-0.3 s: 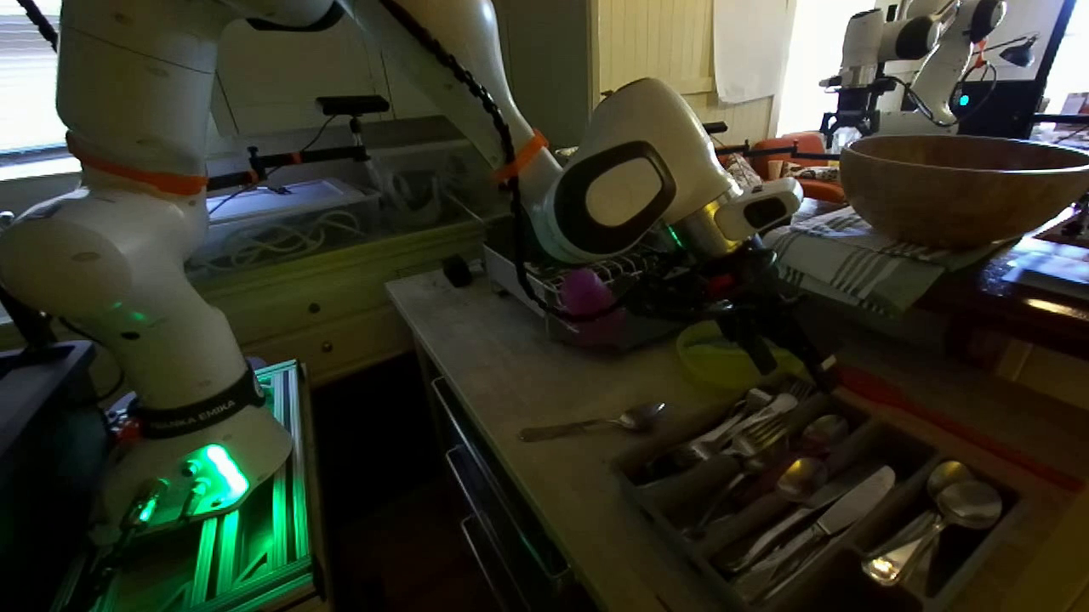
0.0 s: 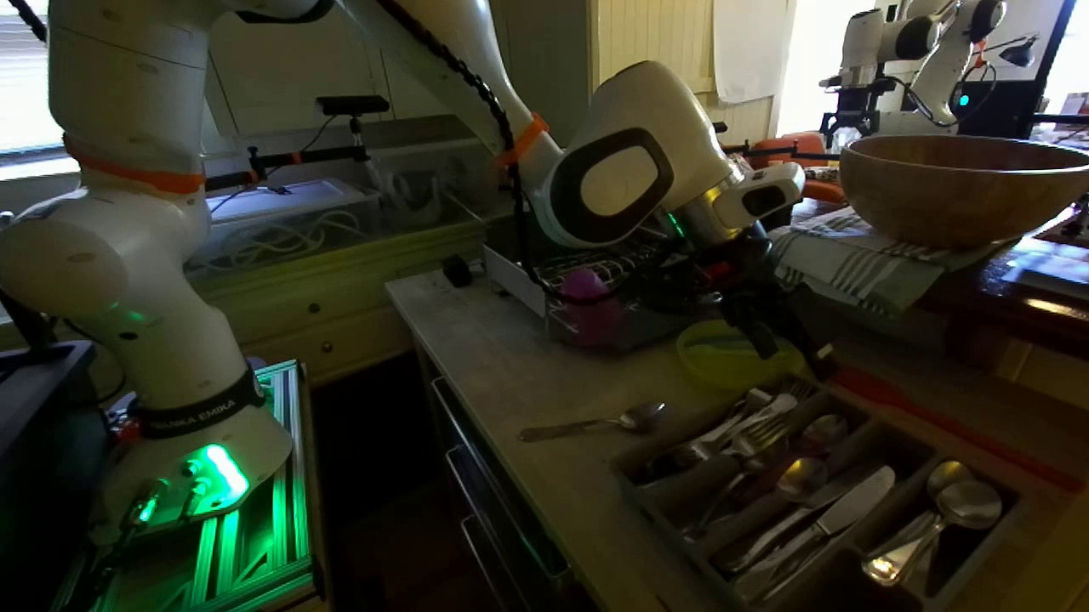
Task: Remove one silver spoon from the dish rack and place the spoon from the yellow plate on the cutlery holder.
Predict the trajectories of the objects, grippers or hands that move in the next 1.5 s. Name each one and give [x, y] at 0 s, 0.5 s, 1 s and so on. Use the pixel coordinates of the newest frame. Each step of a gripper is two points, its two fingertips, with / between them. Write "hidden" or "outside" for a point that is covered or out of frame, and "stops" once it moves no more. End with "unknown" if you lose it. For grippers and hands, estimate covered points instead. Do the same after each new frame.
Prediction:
gripper: [828, 374]/[772, 357] [809, 349]/[763, 325] [787, 335]/[750, 301] [776, 319]/[735, 285]

